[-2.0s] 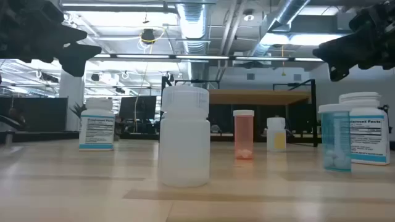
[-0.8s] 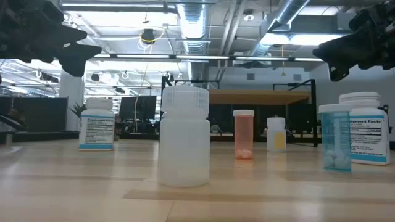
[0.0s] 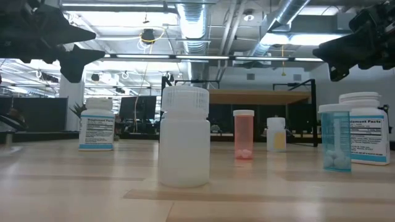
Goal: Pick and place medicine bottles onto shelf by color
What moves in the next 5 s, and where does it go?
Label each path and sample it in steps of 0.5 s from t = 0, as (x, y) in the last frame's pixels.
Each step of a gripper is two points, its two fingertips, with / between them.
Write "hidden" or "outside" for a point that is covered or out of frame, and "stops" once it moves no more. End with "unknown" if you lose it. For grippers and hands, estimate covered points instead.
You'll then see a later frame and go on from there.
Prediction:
small white bottle with yellow label: (276, 135) (276, 135) (276, 135) (276, 135) (276, 135) (276, 135) (276, 135) (276, 135) (276, 135) (271, 108) (265, 80)
robot's left gripper: (103, 54)/(94, 39) (106, 63)/(106, 44) (111, 19)/(109, 2) (128, 19)/(129, 5) (132, 23)/(134, 9) (132, 24)/(134, 11) (132, 26)/(134, 14) stops
robot's right gripper: (319, 51)/(313, 57) (321, 16)/(315, 25) outside outside (284, 17)/(285, 34) (287, 67)/(285, 78) (302, 115)/(297, 119) (288, 129)/(282, 131) (281, 128)/(273, 129) (278, 127)/(270, 128) (269, 85)/(268, 88)

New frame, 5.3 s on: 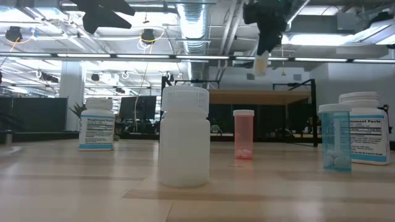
small white bottle with yellow label: (261, 64) (266, 74) (271, 85) stops
robot's left gripper: (131, 26)/(134, 15) (131, 26)/(134, 15) (131, 26)/(134, 15) (131, 26)/(134, 15) (132, 26)/(134, 14) (126, 11)/outside (100, 0)/outside (21, 50)/outside outside outside outside
robot's right gripper: (258, 55)/(259, 58) (268, 79)/(270, 80) (267, 82)/(270, 84) (258, 73)/(263, 75) (273, 27)/(276, 35) outside outside/(361, 8) (378, 3)/(373, 17) (375, 1)/(369, 15) stops

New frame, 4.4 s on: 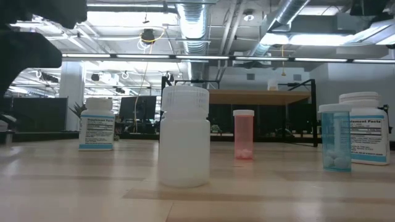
plain white plastic bottle: hidden hidden (75, 45) (180, 38) (206, 87) (214, 119) (218, 127) (217, 132) stops
robot's left gripper: outside outside (43, 60)/(26, 46) (186, 34)/(185, 26) (203, 87)/(204, 83) (211, 114)/(212, 112) (216, 123)/(216, 122) (216, 122)/(217, 121) (223, 78)/(223, 73) (185, 46)/(182, 38) (131, 35)/(126, 29)
robot's right gripper: (374, 1)/(369, 15) (374, 1)/(369, 14) (374, 2)/(369, 14) (374, 2)/(369, 14) (373, 1)/(368, 13) (371, 1)/(369, 13) (370, 1)/(368, 12) (370, 0)/(367, 12) (370, 0)/(367, 12) (358, 4)/(353, 16) (306, 29)/(302, 38)

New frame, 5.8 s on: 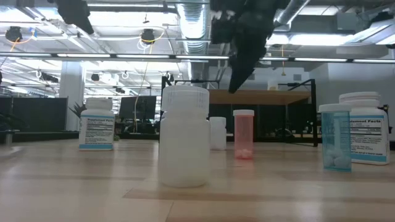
plain white plastic bottle: (217, 133) (217, 133) (217, 133) (220, 125) (232, 84) (262, 64) (275, 74) (277, 80) (275, 84) stops
robot's left gripper: (92, 33)/(88, 25) (88, 42)/(85, 35) (90, 43)/(87, 36) (94, 40)/(91, 34) (94, 40)/(92, 33) (95, 40)/(92, 33) (99, 35)/(98, 28) stops
robot's right gripper: (235, 85)/(232, 94) (226, 116)/(224, 120) (214, 125)/(214, 128) (212, 125)/(213, 127) (221, 82)/(222, 85) (258, 57)/(262, 59) (272, 71)/(276, 73) (273, 75)/(277, 77) (271, 79)/(275, 81) (268, 79)/(277, 81) (274, 65)/(281, 68)

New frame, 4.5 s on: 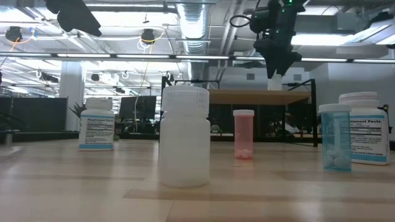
robot's left gripper: (101, 35)/(99, 28) (100, 35)/(99, 28) (101, 35)/(100, 29) (103, 41)/(99, 32) (126, 33)/(119, 19) (152, 11)/outside (174, 34)/outside (173, 86)/(147, 60) (201, 98)/(178, 81) (186, 61)/(167, 31) (110, 15)/outside
robot's right gripper: (268, 79)/(277, 81) (274, 65)/(281, 68) (298, 26)/(304, 32) outside/(354, 8) outside outside outside outside outside outside outside

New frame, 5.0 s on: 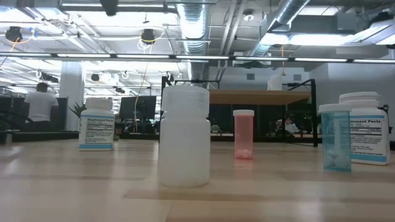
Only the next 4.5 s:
robot's left gripper: (110, 15)/outside outside outside outside (121, 12)/(120, 4) (128, 33)/(128, 25) stops
robot's right gripper: outside outside outside outside outside/(161, 9) outside/(179, 21) (190, 13)/(177, 55) (185, 75)/(174, 97) (190, 108)/(180, 117) (182, 106)/(177, 114)

